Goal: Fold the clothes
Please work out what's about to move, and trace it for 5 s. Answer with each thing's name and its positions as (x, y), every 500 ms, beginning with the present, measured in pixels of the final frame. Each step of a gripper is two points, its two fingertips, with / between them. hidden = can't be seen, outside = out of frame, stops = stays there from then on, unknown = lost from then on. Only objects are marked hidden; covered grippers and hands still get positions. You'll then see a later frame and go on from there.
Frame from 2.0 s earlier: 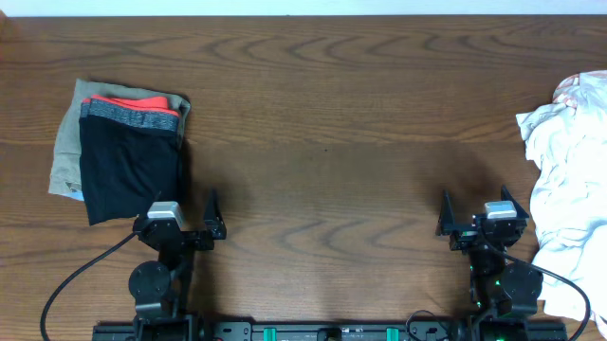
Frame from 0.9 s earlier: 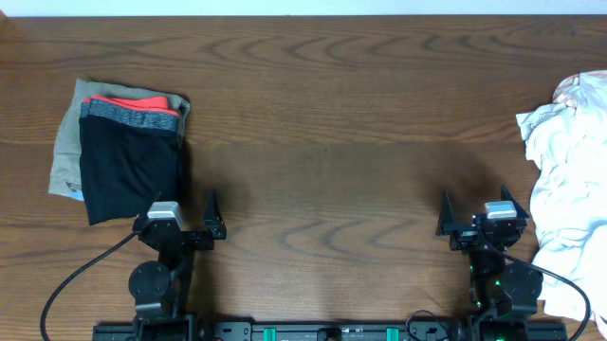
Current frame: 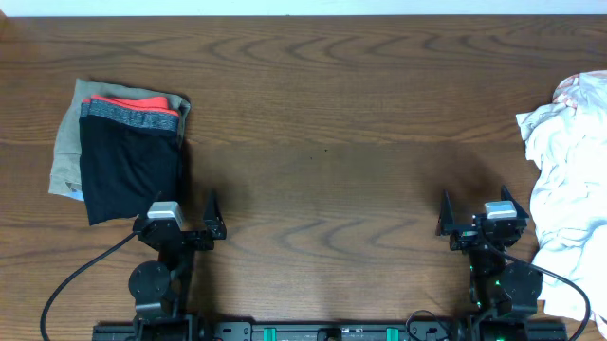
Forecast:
robot's left gripper: (166, 194)/(214, 193) (166, 194)/(214, 193) (166, 193)/(215, 193) (174, 197)/(220, 196) (172, 182)/(220, 183) (173, 175)/(221, 176) (174, 176)/(222, 177) (172, 171)/(220, 173) stops
robot's right gripper: (444, 192)/(498, 188) (444, 192)/(498, 188) (444, 192)/(498, 188) (444, 192)/(498, 188) (445, 191)/(497, 188) (453, 199)/(505, 203) (470, 190)/(525, 200) (512, 200)/(566, 229) (562, 226)/(605, 269) (572, 238)/outside (575, 252)/(597, 278)

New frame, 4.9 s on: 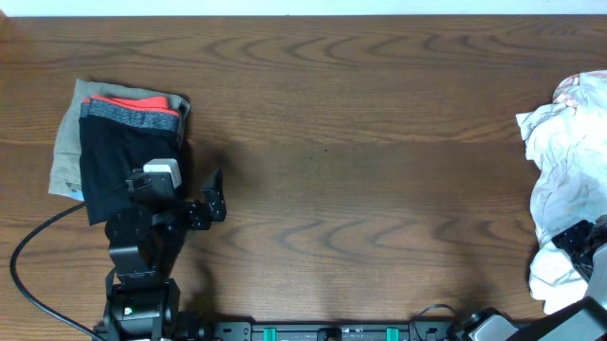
white T-shirt with robot print: (579, 180) (579, 180) (544, 169) (495, 165) (493, 165) (493, 165) (493, 165) (493, 165) (493, 165) (488, 161) (442, 131)
robot's left gripper: (172, 171)/(220, 173) (172, 171)/(220, 173) (172, 171)/(220, 173) (172, 171)/(220, 173) (172, 171)/(221, 173) (225, 154)/(269, 164) (323, 115)/(362, 131) (374, 136)/(405, 157) (385, 143)/(408, 160) (386, 137)/(387, 137) (281, 65)/(302, 69)
robot's right gripper: (573, 248)/(603, 282) (574, 236)/(574, 236) (458, 141)/(458, 141) (366, 139)/(384, 133) (409, 138)/(430, 136) (424, 152)/(451, 152) (508, 148)/(538, 160) (510, 152)/(541, 165) stops

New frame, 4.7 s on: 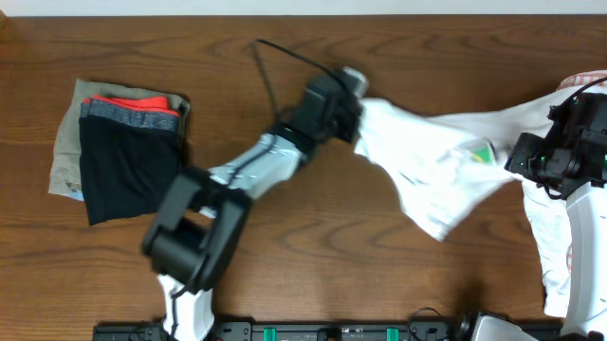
white T-shirt with robot print: (470, 151) (423, 118) (423, 118) (423, 118) (423, 118) (423, 118) (423, 118) (423, 118) (420, 119) (404, 126) (385, 132)
robot's left gripper: (357, 99)/(357, 99) (273, 84)/(309, 91) (346, 127)/(382, 149) (361, 130)/(393, 155) (373, 145)/(373, 146) (345, 157)/(346, 157) (354, 120)/(388, 144) (360, 126)/(391, 147) (361, 152)/(362, 152) (294, 167)/(295, 168) (249, 167)/(250, 168)
robot's right gripper: (511, 154)/(539, 165) (511, 154)/(539, 166) (511, 154)/(539, 166) (511, 154)/(539, 166) (511, 154)/(539, 166) (511, 154)/(539, 166) (511, 154)/(539, 166) (511, 154)/(539, 166) (510, 154)/(537, 166) (509, 156)/(537, 168) (500, 165)/(526, 177)

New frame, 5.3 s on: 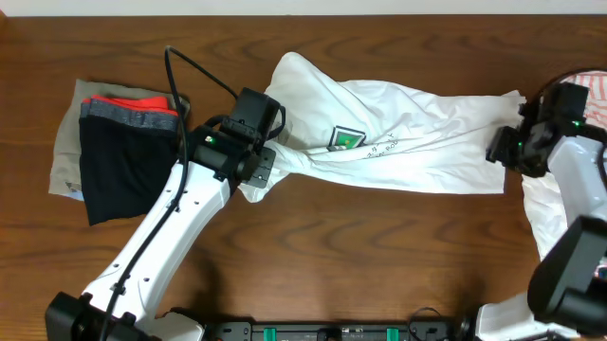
white T-shirt with robot print: (375, 134) (373, 135) (373, 135) (372, 135) (372, 133) (372, 128) (370, 121) (372, 151) (358, 103) (346, 33) (361, 120)
robot's left gripper: (247, 161)/(248, 161) (249, 161)/(250, 162) (250, 160)/(251, 160) (250, 160)/(251, 160) (250, 159)/(251, 160) (250, 159)/(251, 159) (236, 141)/(237, 141) (237, 120)/(238, 120) (244, 16)/(245, 16) (218, 34)/(219, 35) (247, 163)/(248, 163)
robot's right gripper: (486, 150)/(510, 160) (457, 145)/(478, 149) (457, 141)/(477, 145) (465, 144)/(473, 145) (479, 138)/(479, 138) (486, 138)/(486, 138) (523, 113)/(523, 113) (526, 99)/(526, 99) (494, 40)/(494, 40) (542, 41)/(542, 41) (505, 151)/(505, 151)

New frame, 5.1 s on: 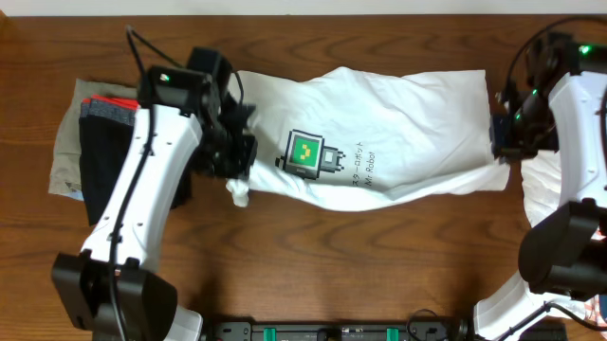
white T-shirt with robot print: (364, 137) (362, 145) (362, 141) (362, 136) (361, 136) (361, 136) (363, 137) (373, 139) (381, 140) stops
robot's left gripper: (247, 179)/(247, 180) (254, 213)/(255, 213) (247, 181)/(248, 182) (244, 142)/(245, 142) (231, 150)/(254, 154) (227, 176)/(250, 179) (230, 195)/(253, 197) (241, 200)/(267, 201) (244, 185)/(271, 185) (259, 181)/(284, 180) (266, 178)/(291, 178)
robot's right gripper: (501, 163)/(501, 163) (494, 183)/(494, 183) (495, 160)/(495, 160) (502, 144)/(502, 144) (496, 142)/(512, 146) (479, 167)/(487, 169) (464, 173)/(469, 174) (484, 175)/(489, 176) (491, 177)/(496, 178) stops

